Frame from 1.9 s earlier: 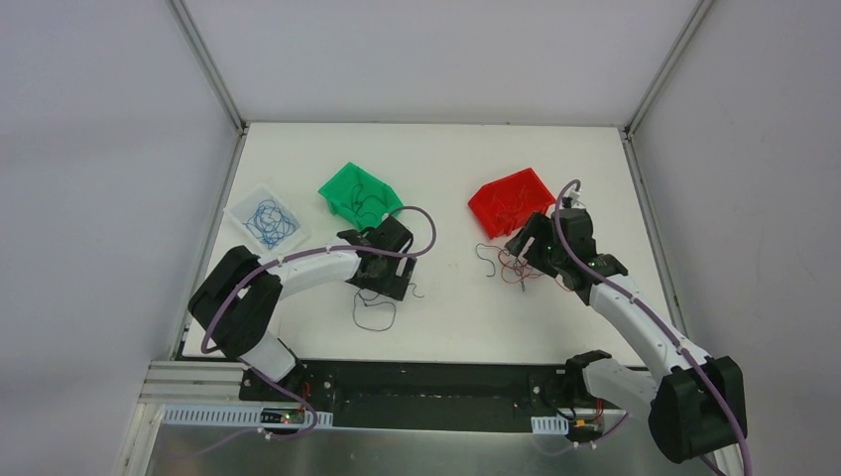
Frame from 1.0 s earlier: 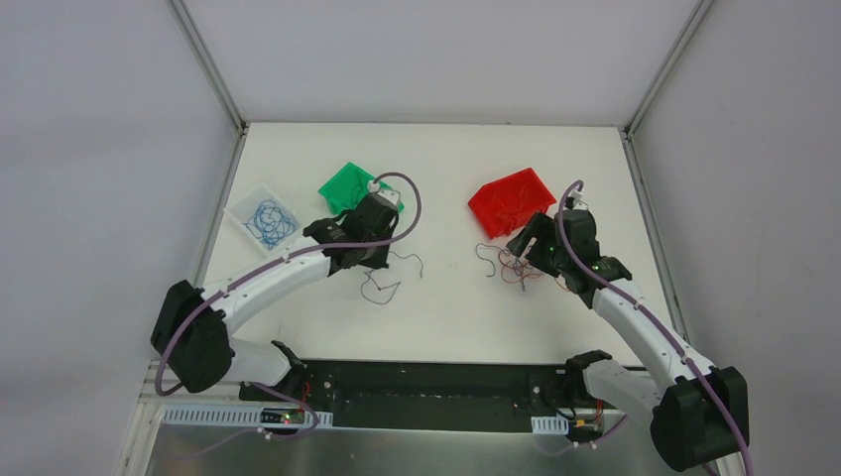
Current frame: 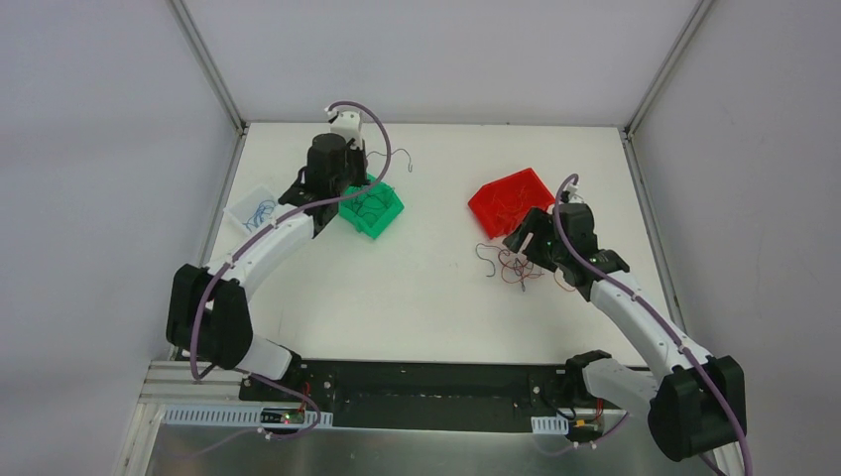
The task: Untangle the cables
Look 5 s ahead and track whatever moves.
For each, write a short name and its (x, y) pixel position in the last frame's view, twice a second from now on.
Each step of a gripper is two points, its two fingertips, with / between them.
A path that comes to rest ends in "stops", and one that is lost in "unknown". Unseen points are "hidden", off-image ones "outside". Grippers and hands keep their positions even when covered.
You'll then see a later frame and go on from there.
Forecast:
thin black cable: (374, 183) (374, 192) (369, 198) (365, 203) stops
robot's left gripper: (364, 160)/(365, 160) (361, 188)/(361, 188) (349, 190)/(349, 190) (349, 193)/(350, 193) (343, 186)/(352, 189) (330, 169)/(355, 173) (335, 174)/(365, 167) (364, 233)/(399, 230) (375, 247)/(407, 251) (386, 246)/(416, 250) (394, 253)/(422, 258)
robot's right gripper: (506, 240)/(528, 251) (503, 242)/(525, 253) (504, 241)/(526, 252) (503, 241)/(525, 252) (503, 241)/(525, 252) (504, 238)/(525, 250) (504, 237)/(526, 248) (533, 242)/(563, 263) (490, 271)/(519, 285) (468, 251)/(494, 262) (503, 254)/(528, 271)

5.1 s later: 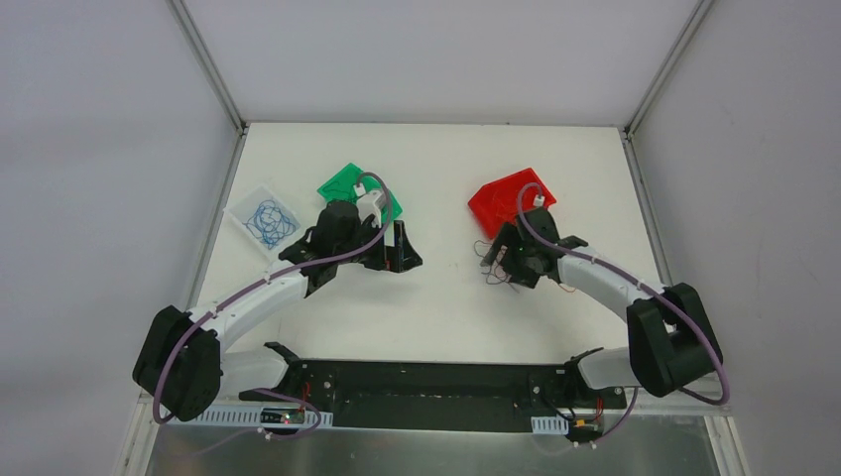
thin black cable: (502, 266) (502, 266) (506, 264) (508, 264) (510, 264) (470, 269) (412, 273) (385, 275) (375, 283) (360, 279) (360, 277)
thin red cable: (532, 267) (532, 267) (536, 266) (539, 267) (539, 267) (528, 266) (515, 265) (512, 271) (493, 281) (452, 288) (449, 289)
robot's left gripper: (395, 254)/(422, 259) (401, 259)/(428, 263) (461, 264)/(486, 271) (484, 269)/(506, 274) (495, 277)/(500, 278) (452, 269)/(453, 269) (370, 266)/(370, 266) (308, 267)/(308, 267) (290, 272)/(290, 272) (331, 258)/(331, 258) (325, 253)/(325, 253)
robot's right gripper: (483, 263)/(509, 277) (459, 265)/(481, 274) (542, 246)/(567, 266) (555, 264)/(562, 268) (549, 256)/(549, 256) (565, 248)/(565, 248) (607, 249)/(607, 249) (627, 253)/(627, 253) (602, 241)/(607, 251) (496, 251)/(519, 259) (453, 268)/(475, 270)

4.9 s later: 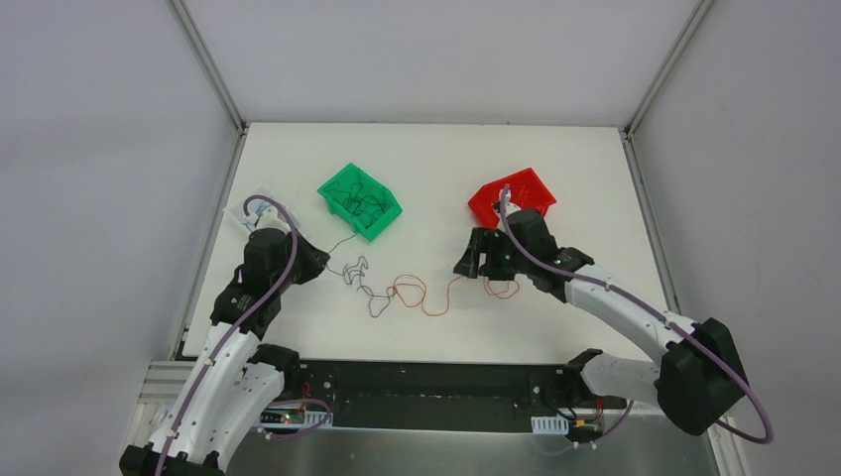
thin black cable: (360, 277) (359, 277) (359, 277) (359, 277) (366, 273) (374, 267) (381, 257) (316, 270) (324, 250) (350, 196) (343, 153)
thin red cable: (449, 289) (449, 289) (449, 289) (449, 289) (461, 283) (476, 275) (513, 254) (562, 269) (533, 269) (526, 269) (524, 270)
robot's left gripper: (326, 254)/(327, 254) (323, 252)/(323, 252) (322, 253)/(323, 252) (322, 254)/(323, 254) (323, 255)/(323, 255) (321, 255)/(321, 255) (292, 246)/(293, 246) (278, 243)/(278, 242) (318, 231)/(318, 231) (337, 136)/(338, 136) (329, 100)/(330, 99)
robot's right gripper: (456, 269)/(478, 270) (431, 272)/(452, 272) (407, 282)/(429, 279) (406, 283)/(424, 281) (416, 292)/(428, 291) (425, 293)/(425, 293) (531, 251)/(531, 251) (566, 263)/(566, 263) (525, 256)/(525, 256) (514, 245)/(523, 254) (512, 238)/(528, 253)

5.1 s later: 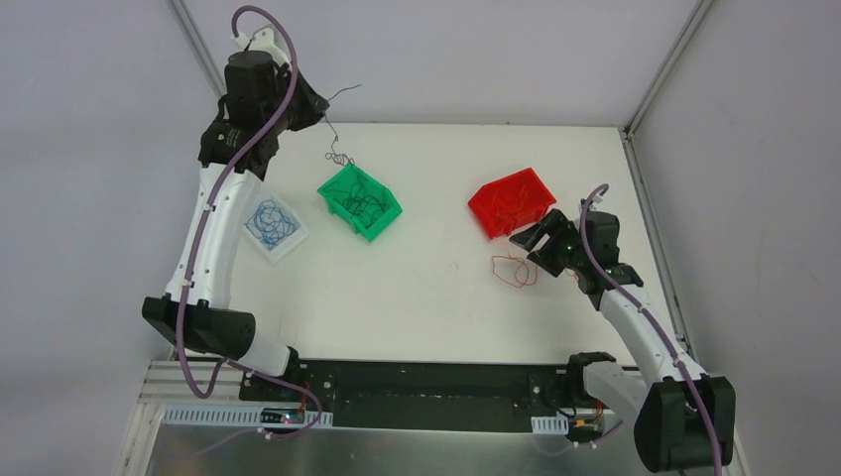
thin black cable: (338, 142) (353, 186) (362, 198) stops
thin red cable: (524, 270) (524, 270) (527, 270) (532, 270) (530, 271) (522, 276) (513, 274) (484, 236) (468, 173) (500, 173) (509, 199)
robot's left gripper: (327, 102)/(327, 101) (337, 146)/(337, 146) (351, 186)/(352, 186) (335, 182)/(368, 169) (352, 190)/(388, 182) (348, 211)/(384, 203) stops
robot's right gripper: (512, 238)/(528, 253) (511, 238)/(527, 253) (523, 242)/(546, 264) (554, 249)/(583, 273) (524, 242)/(552, 262) (494, 260)/(527, 271) (505, 266)/(505, 266) (467, 223)/(467, 223) (474, 146)/(474, 146) (495, 148)/(495, 148) (513, 200)/(513, 200)

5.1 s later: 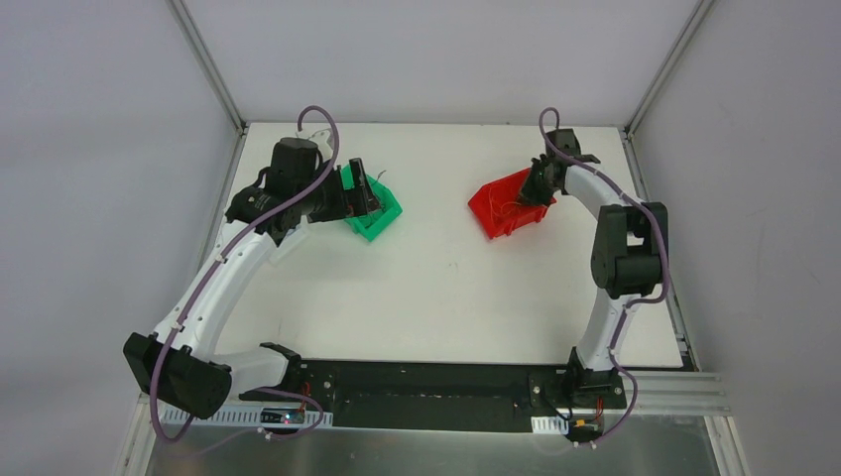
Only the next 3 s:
robot's left gripper: (344, 210)/(380, 204) (336, 236)/(373, 230) (329, 229)/(366, 222) (320, 264)/(355, 254) (304, 261)/(340, 251) (268, 252)/(304, 235) (270, 242)/(306, 226)
robot's right gripper: (516, 203)/(516, 203) (504, 206)/(518, 209) (517, 163)/(553, 176) (526, 252)/(557, 262) (540, 253)/(571, 266) (556, 244)/(587, 259) (557, 237)/(588, 252)

